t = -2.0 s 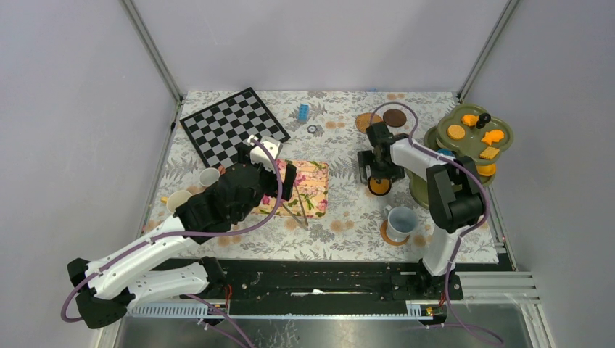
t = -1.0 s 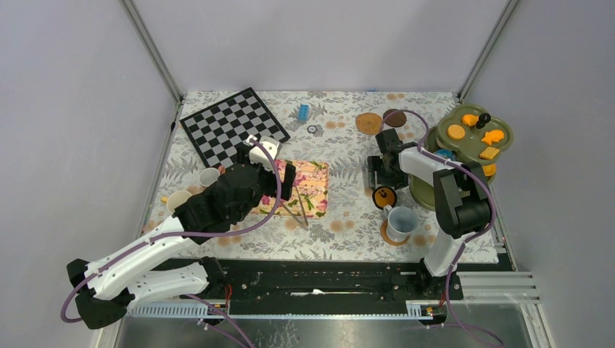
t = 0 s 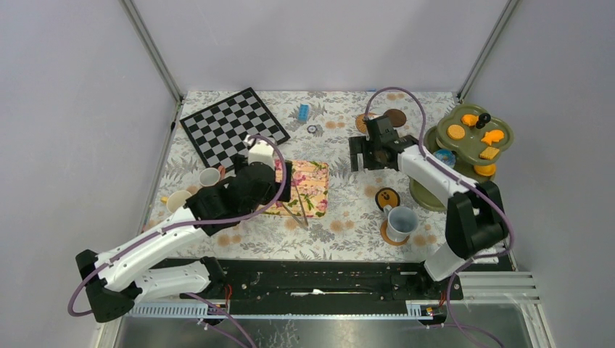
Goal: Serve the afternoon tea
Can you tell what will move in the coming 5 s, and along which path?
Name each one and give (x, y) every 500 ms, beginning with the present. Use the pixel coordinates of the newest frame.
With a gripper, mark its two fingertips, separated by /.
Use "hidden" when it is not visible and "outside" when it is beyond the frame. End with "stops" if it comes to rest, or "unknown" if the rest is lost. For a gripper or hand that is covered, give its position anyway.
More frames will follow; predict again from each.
large pink mug: hidden (217, 211) (219, 211) (221, 211) (223, 211) (255, 203) (288, 194) (304, 191) (326, 191) (376, 186) (387, 187)
robot's left gripper: (258, 175)/(289, 180) (201, 200)/(224, 178) (207, 222)/(216, 201) (215, 226)/(219, 214) (216, 224)/(216, 224) (233, 198)/(233, 198) (273, 191)/(273, 191) (290, 189)/(290, 189) (292, 177)/(313, 176) (263, 145)/(292, 143) (256, 149)/(285, 148)
robot's right gripper: (354, 167)/(379, 165) (348, 176)/(371, 174) (352, 170)/(376, 167) (353, 173)/(376, 170) (343, 181)/(364, 176) (309, 188)/(328, 184) (297, 187)/(314, 187) (313, 185)/(317, 185) (336, 188)/(336, 188) (394, 188)/(394, 188) (398, 192)/(398, 192)

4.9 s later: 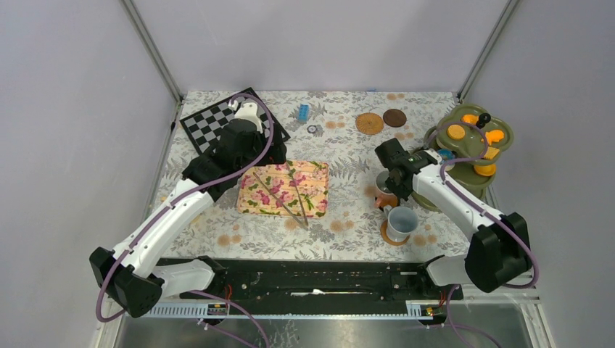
dark brown coaster: (394, 117) (394, 117) (394, 117) (394, 117) hidden hidden hidden hidden (389, 156) (384, 164) (379, 166)
robot's left gripper: (256, 149)/(285, 148) (254, 147)/(283, 146) (253, 147)/(282, 146) (251, 147)/(281, 145) (249, 146)/(279, 145) (248, 146)/(278, 145) (249, 146)/(279, 145) (250, 146)/(279, 145) (250, 146)/(280, 146) (251, 148)/(280, 147) (234, 165)/(264, 159)
robot's right gripper: (399, 191)/(399, 191) (399, 192)/(399, 192) (402, 197)/(402, 197) (393, 182)/(411, 194) (363, 134)/(390, 137) (386, 101)/(392, 102) (397, 116)/(402, 116) (394, 124)/(398, 124) (393, 155)/(398, 155) (381, 168)/(385, 168) (372, 170)/(379, 169)

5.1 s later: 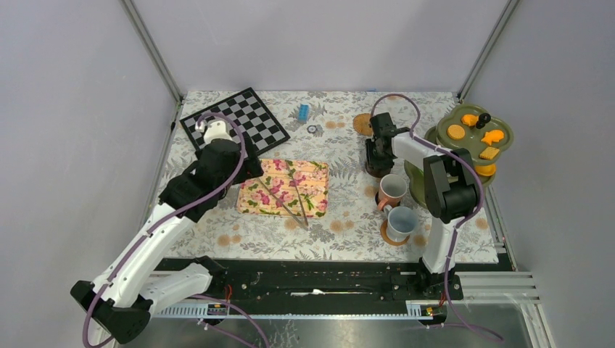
small pink mug: hidden (211, 179) (212, 179) (213, 180) (213, 179) (238, 178) (272, 182) (286, 187) (322, 175) (377, 155) (376, 155)
robot's left gripper: (228, 168)/(258, 161) (204, 182)/(222, 161) (212, 194)/(220, 176) (203, 192)/(208, 178) (209, 188)/(209, 188) (233, 164)/(233, 164) (266, 184)/(266, 184) (272, 187)/(272, 187) (246, 146)/(277, 148) (254, 161)/(283, 166) (256, 160)/(284, 165)
robot's right gripper: (370, 170)/(379, 170) (354, 148)/(380, 146) (367, 160)/(393, 159) (365, 163)/(391, 163) (355, 169)/(379, 166) (307, 205)/(322, 185) (291, 203)/(300, 186) (293, 198)/(293, 196) (342, 177)/(344, 175) (381, 162)/(383, 161) (380, 162)/(383, 161)

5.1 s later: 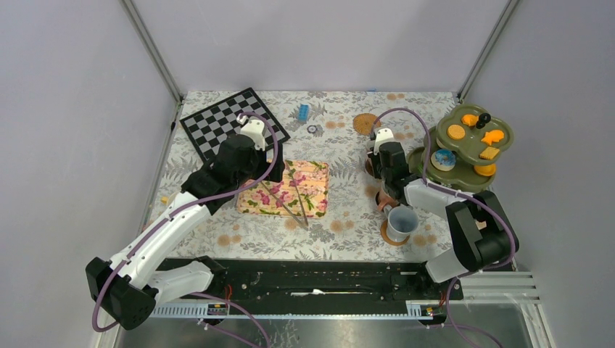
robot's left gripper: (256, 160)/(284, 165) (256, 160)/(284, 165) (258, 161)/(286, 166) (259, 161)/(287, 167) (260, 162)/(288, 168) (261, 162)/(288, 169) (261, 164)/(289, 170) (262, 164)/(289, 171) (260, 164)/(287, 170) (215, 172)/(240, 160) (179, 204)/(191, 182)
robot's right gripper: (378, 162)/(380, 161) (375, 159)/(378, 158) (378, 162)/(380, 161) (378, 163)/(385, 160) (379, 151)/(398, 144) (365, 111)/(390, 110) (361, 113)/(380, 111) (368, 130)/(381, 127) (364, 132)/(386, 128) (345, 125)/(371, 119) (322, 161)/(345, 157)

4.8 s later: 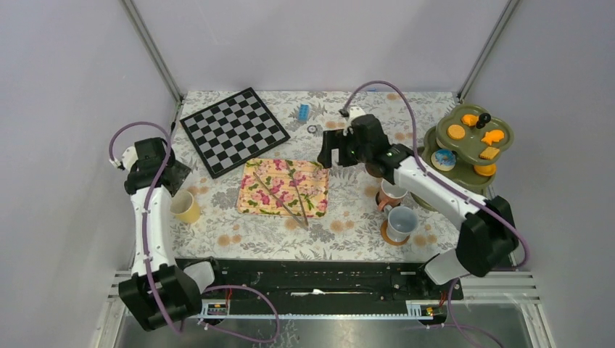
yellow mug: (183, 205) (185, 207) (220, 202) (255, 197) hidden hidden (313, 237) (312, 239) (311, 241) (311, 238) (326, 165)
metal tongs: (288, 197) (288, 197) (288, 197) (288, 197) (288, 197) (288, 197) (288, 197) (288, 197) (288, 197) (288, 197) (291, 180)
robot's left gripper: (168, 199)/(183, 176) (192, 204)/(199, 188) (193, 203)/(194, 201) (271, 164)/(274, 165) (292, 207)/(293, 210) (303, 237)/(303, 240) (307, 246)/(306, 249) (307, 249)/(307, 252) (306, 252)/(305, 255) (306, 237)/(307, 253) (293, 195)/(303, 228)
robot's right gripper: (319, 159)/(342, 154) (342, 152)/(366, 149) (352, 152)/(378, 149) (336, 175)/(357, 160) (345, 202)/(361, 182) (332, 221)/(332, 193) (320, 231)/(316, 214) (317, 233)/(314, 224) (316, 236)/(315, 231) (315, 232)/(314, 230) (333, 171)/(335, 169)

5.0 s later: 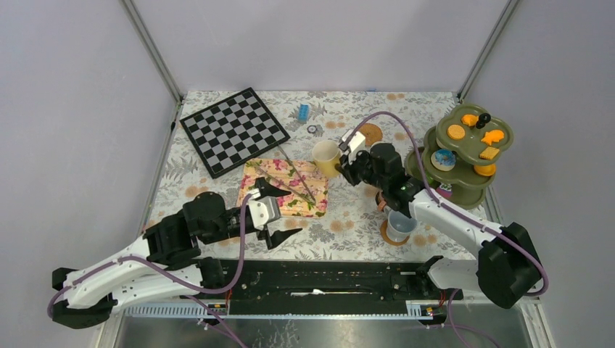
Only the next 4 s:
yellow mug: (328, 159) (357, 126) (363, 120) (363, 120) (364, 121) (367, 121) stops
robot's left gripper: (294, 195)/(304, 228) (300, 188)/(313, 219) (295, 185)/(311, 214) (295, 185)/(311, 214) (295, 185)/(311, 214) (295, 186)/(311, 215) (296, 186)/(312, 215) (295, 178)/(314, 208) (244, 121)/(277, 139)
robot's right gripper: (336, 166)/(337, 163) (362, 133)/(365, 132) (371, 122)/(373, 121) (368, 125)/(370, 124) (368, 126)/(370, 125) (370, 123)/(375, 121) (372, 127)/(383, 123) (368, 115)/(398, 107) (432, 148)/(463, 151)

